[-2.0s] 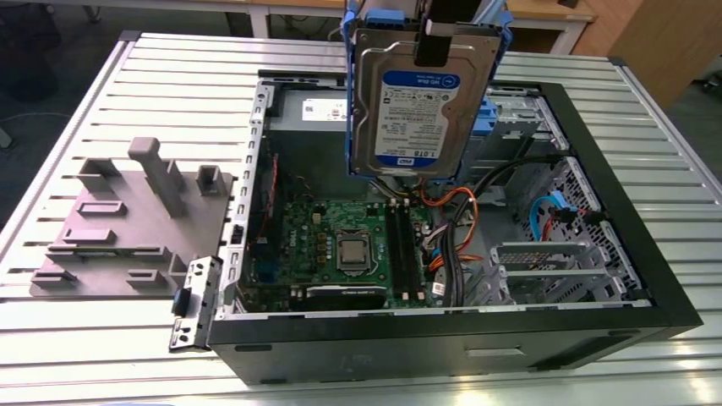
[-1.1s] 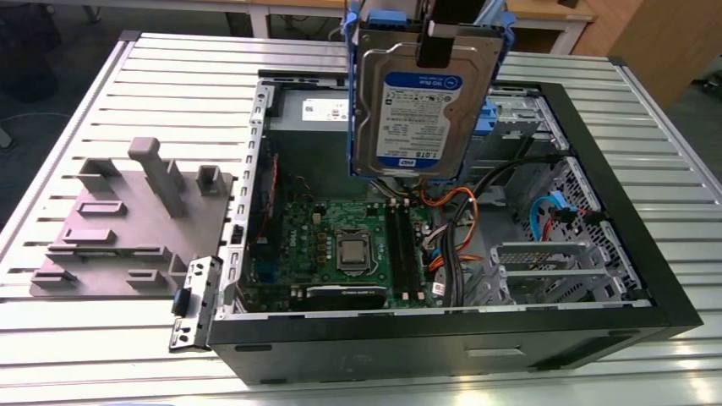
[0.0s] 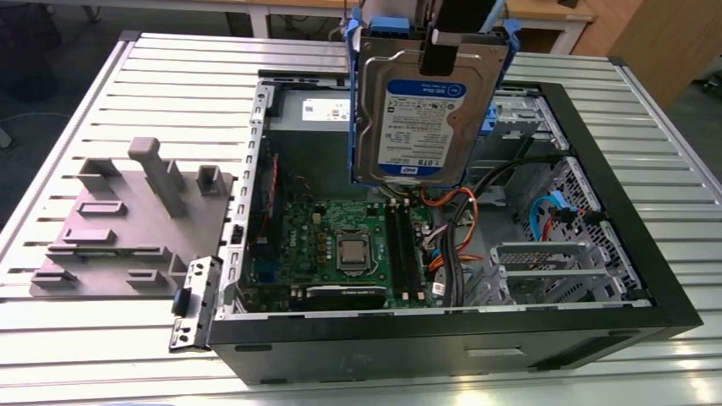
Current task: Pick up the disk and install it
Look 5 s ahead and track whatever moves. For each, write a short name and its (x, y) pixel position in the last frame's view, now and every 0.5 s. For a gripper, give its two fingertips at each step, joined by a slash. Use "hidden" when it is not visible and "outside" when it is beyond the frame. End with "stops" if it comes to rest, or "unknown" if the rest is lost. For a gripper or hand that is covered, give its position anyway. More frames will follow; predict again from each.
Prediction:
hard disk in blue caddy: (422, 109) (424, 116) (425, 120) (425, 120) (430, 120) (436, 121) (441, 124) (443, 129) (446, 132) (450, 136) (458, 139)
black robot gripper: (437, 74)/(434, 64) (439, 81)/(437, 71) (441, 85)/(439, 74) (441, 85)/(439, 74) (447, 85)/(444, 75) (454, 86)/(452, 76) (460, 89)/(457, 79) (463, 95)/(459, 85) (465, 99)/(461, 88) (470, 103)/(466, 92) (480, 107)/(476, 95)

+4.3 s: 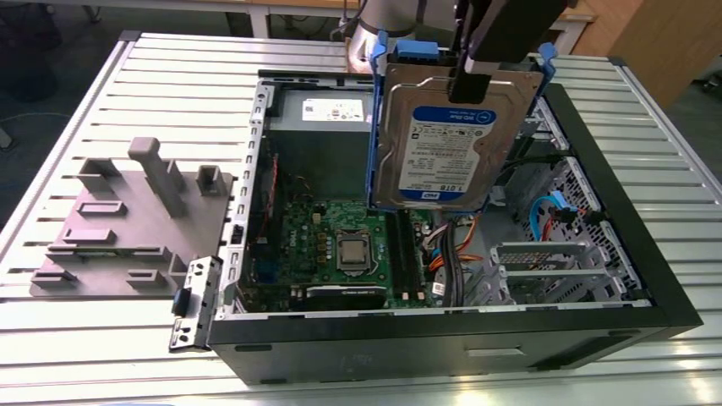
hard disk in blue caddy: (447, 134) (455, 138) (463, 141) (471, 144) (479, 148) (486, 151) (492, 153) (499, 156) (505, 159) (518, 159) (543, 160)
black robot gripper: (466, 101)/(463, 90) (476, 105)/(472, 94) (486, 109)/(482, 98) (496, 112)/(491, 101) (505, 116)/(501, 105) (513, 119)/(508, 108) (521, 122)/(516, 111) (529, 125)/(524, 114) (537, 129)/(531, 117) (552, 130)/(546, 119) (580, 131)/(573, 120)

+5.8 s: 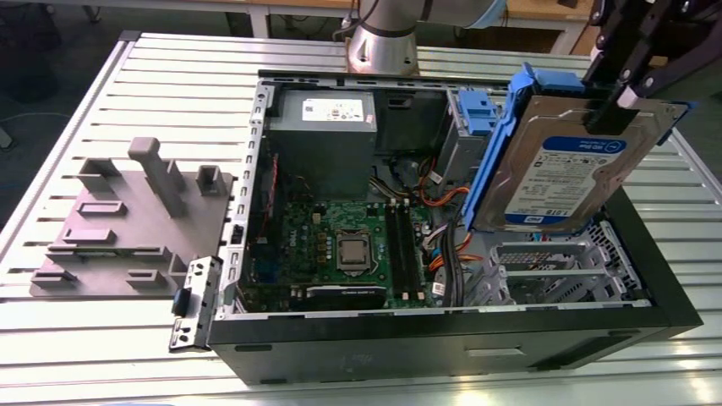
hard disk in blue caddy: (563, 160) (569, 160) (581, 161) (594, 162) (599, 164) stops
black robot gripper: (604, 132)/(596, 121) (611, 132)/(603, 121) (624, 132)/(616, 121) (640, 134)/(632, 122) (645, 136)/(637, 125) stops

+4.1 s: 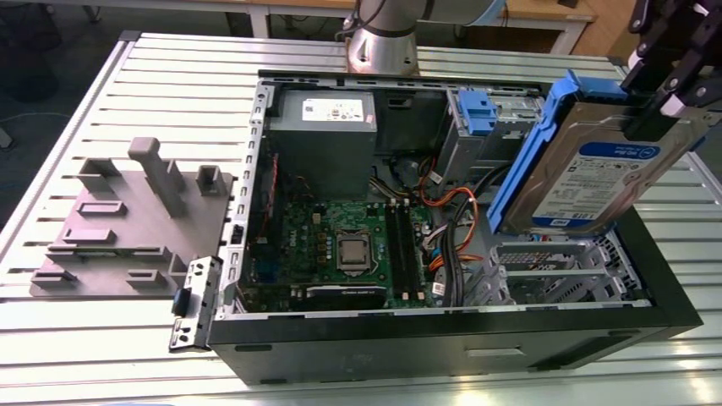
hard disk in blue caddy: (596, 165) (598, 166) (600, 167) (602, 168) (604, 170) (604, 171) (604, 173) (604, 175) (605, 177) (607, 181) (608, 184)
black robot gripper: (641, 139)/(633, 127) (643, 140)/(635, 129) (645, 141)/(637, 130) (647, 142)/(639, 131) (649, 144)/(641, 132) (649, 146)/(641, 135) (649, 149)/(641, 138) (649, 151)/(641, 140) (649, 154)/(641, 143) (651, 159)/(644, 148) (653, 164)/(645, 152)

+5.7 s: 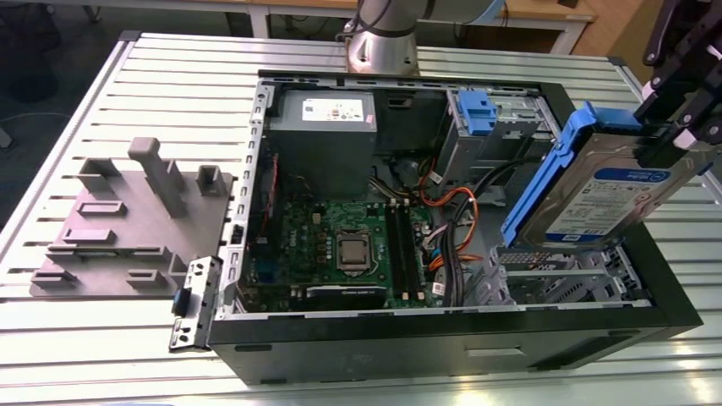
hard disk in blue caddy: (609, 186) (611, 189) (611, 192) (609, 194) (607, 197) (605, 199) (604, 202) (602, 204) stops
black robot gripper: (654, 166)/(646, 155) (655, 169)/(647, 157) (655, 172)/(647, 160) (653, 175)/(645, 163) (651, 178)/(643, 166) (648, 181)/(641, 169) (646, 184)/(639, 173) (645, 186)/(637, 174) (644, 187)/(636, 176) stops

